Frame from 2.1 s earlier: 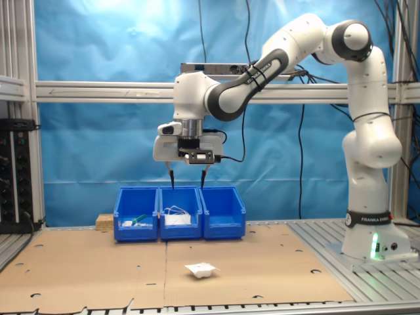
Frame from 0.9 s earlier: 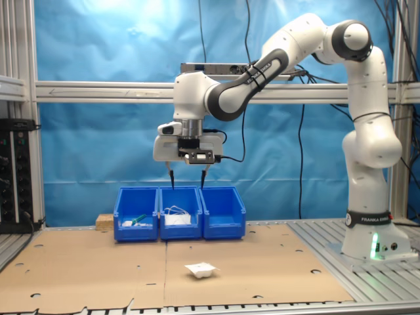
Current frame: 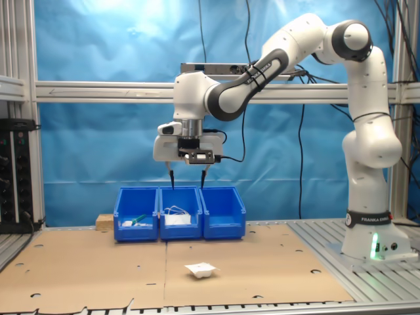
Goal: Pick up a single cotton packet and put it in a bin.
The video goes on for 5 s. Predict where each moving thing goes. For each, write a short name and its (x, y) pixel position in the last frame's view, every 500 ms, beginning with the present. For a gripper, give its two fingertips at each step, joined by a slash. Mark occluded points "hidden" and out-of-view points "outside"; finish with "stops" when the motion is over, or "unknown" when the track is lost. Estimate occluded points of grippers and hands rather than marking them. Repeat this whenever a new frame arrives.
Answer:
robot gripper: (173, 190)/(201, 190) (173, 190)/(201, 190) (173, 190)/(201, 190) (173, 190)/(201, 190) (173, 190)/(201, 190) (173, 190)/(201, 190) (174, 190)/(202, 190) (179, 196)/(207, 195) (182, 209)/(211, 206) (184, 227)/(211, 220) (186, 246)/(214, 239)

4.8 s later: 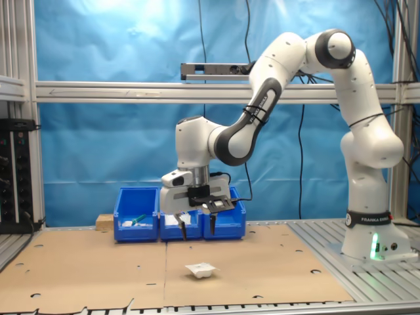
robot gripper: (185, 241)/(213, 234) (188, 254)/(214, 246) (190, 261)/(214, 251) (190, 272)/(215, 262) (190, 276)/(214, 265) (191, 278)/(215, 267) stops

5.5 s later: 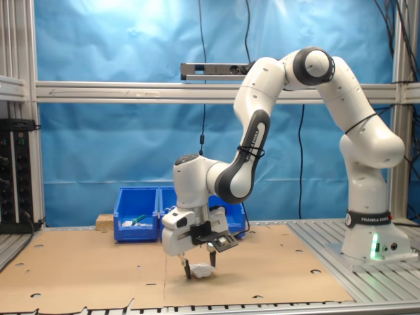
white cotton packet: (201, 270) (201, 270) (201, 270) (202, 266) (202, 262) (202, 261) (202, 261) (201, 258) (196, 244) (199, 211) (199, 183)
robot gripper: (190, 280)/(213, 268) (190, 280)/(213, 268) (190, 280)/(213, 268) (194, 278)/(209, 270) (199, 275)/(204, 272) (200, 274)/(203, 272) (200, 274)/(203, 272) (199, 271)/(202, 270) (193, 257)/(196, 256) (196, 223)/(199, 222) (196, 195)/(199, 194)

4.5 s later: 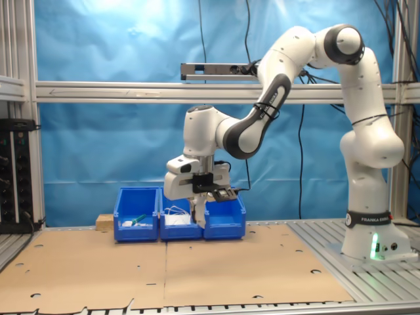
white cotton packet: (199, 211) (199, 183) (205, 170) (212, 167) (216, 167) (218, 168) (218, 168) (219, 168) (219, 168) (219, 180) (219, 209)
robot gripper: (196, 223)/(199, 222) (196, 195)/(199, 194) (203, 181)/(207, 180) (210, 178)/(214, 177) (214, 178)/(218, 176) (215, 179)/(218, 178) (216, 179)/(219, 178) (216, 179)/(219, 178) (216, 179)/(220, 178) (215, 179)/(222, 178) (209, 180)/(226, 177)

